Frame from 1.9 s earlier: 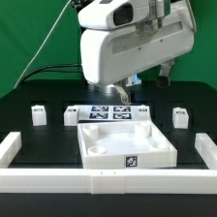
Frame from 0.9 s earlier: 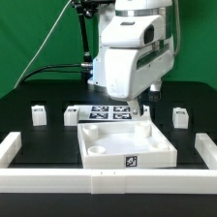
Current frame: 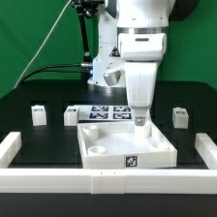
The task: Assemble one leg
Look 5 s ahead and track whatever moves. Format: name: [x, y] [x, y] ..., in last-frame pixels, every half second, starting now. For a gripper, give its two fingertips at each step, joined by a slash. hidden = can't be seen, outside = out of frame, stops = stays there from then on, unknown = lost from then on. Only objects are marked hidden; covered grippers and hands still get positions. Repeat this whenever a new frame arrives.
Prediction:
white square tabletop: [124, 144] [124, 144] [124, 144] [124, 144] [124, 145] [124, 146] [125, 147] [129, 149] [148, 152] [162, 155] [162, 155]
gripper: [140, 124]/[140, 112] [139, 124]/[139, 113] [132, 127]/[127, 116] [128, 133]/[122, 122] [127, 139]/[122, 126] [125, 135]/[123, 130] [125, 133]/[124, 132] [132, 135]/[132, 134] [156, 138]/[155, 136] [161, 141]/[161, 140] [163, 145]/[159, 136]

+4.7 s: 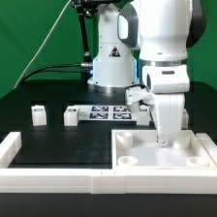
gripper: [162, 143]/[160, 138] [163, 147]/[158, 134] [164, 140]/[160, 128] [168, 119]/[167, 110] [161, 119]/[175, 111] [162, 116]/[190, 112] [167, 114]/[197, 113] [164, 112]/[193, 112] [166, 112]/[194, 112] [166, 115]/[193, 115] [166, 115]/[193, 116]

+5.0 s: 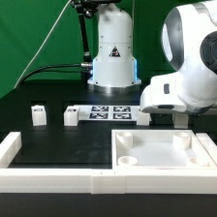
white table leg with tags: [180, 118] [180, 118] [181, 111] [182, 94] [185, 99] [189, 99] [193, 96] [188, 98] [189, 104] [192, 109] [194, 114]
gripper: [166, 115]/[193, 116] [174, 116]/[186, 116] [174, 116]/[186, 116] [175, 95]/[187, 95] [178, 98]/[191, 98] [180, 97]/[193, 96] [185, 95]/[199, 94] [179, 96]/[193, 95] [177, 101]/[193, 99] [180, 107]/[197, 105] [185, 115]/[203, 112]

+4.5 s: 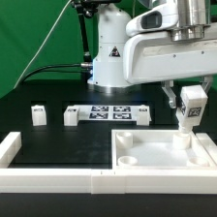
white table leg with tags: [192, 109] [194, 114] [196, 118] [202, 124] [203, 129] [203, 134] [203, 136] [202, 138] [200, 140] stops
gripper: [180, 107]/[197, 105] [185, 115]/[203, 112] [184, 116]/[202, 114] [190, 121]/[208, 119] [190, 126]/[208, 124] [190, 131]/[208, 129] [190, 133]/[207, 131] [188, 134]/[206, 133] [177, 135]/[215, 132] [169, 128]/[209, 124] [172, 129]/[211, 124]

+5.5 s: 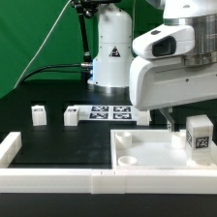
gripper: [179, 130]/outside [179, 131]/outside [190, 129]/[208, 126] [188, 127]/[208, 127] [190, 125]/[205, 128] [195, 124]/[205, 129] [188, 122]/[215, 132] [178, 128]/outside [180, 131]/outside [191, 129]/[209, 126] [191, 128]/[210, 127]

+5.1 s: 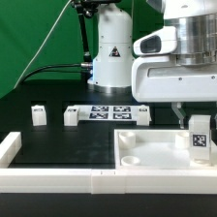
white table leg with tags: [200, 139] [200, 139] [200, 139] [201, 139] [201, 139] [201, 139] [201, 139] [200, 139] [202, 140] [203, 141] [204, 142]
gripper: [191, 127]/[210, 128] [193, 126]/[208, 130] [193, 126]/[207, 131] [183, 125]/outside [176, 130]/outside [180, 132]/outside [191, 130]/[210, 128] [190, 129]/[210, 129] [191, 129]/[207, 133] [195, 128]/[204, 134] [188, 128]/outside

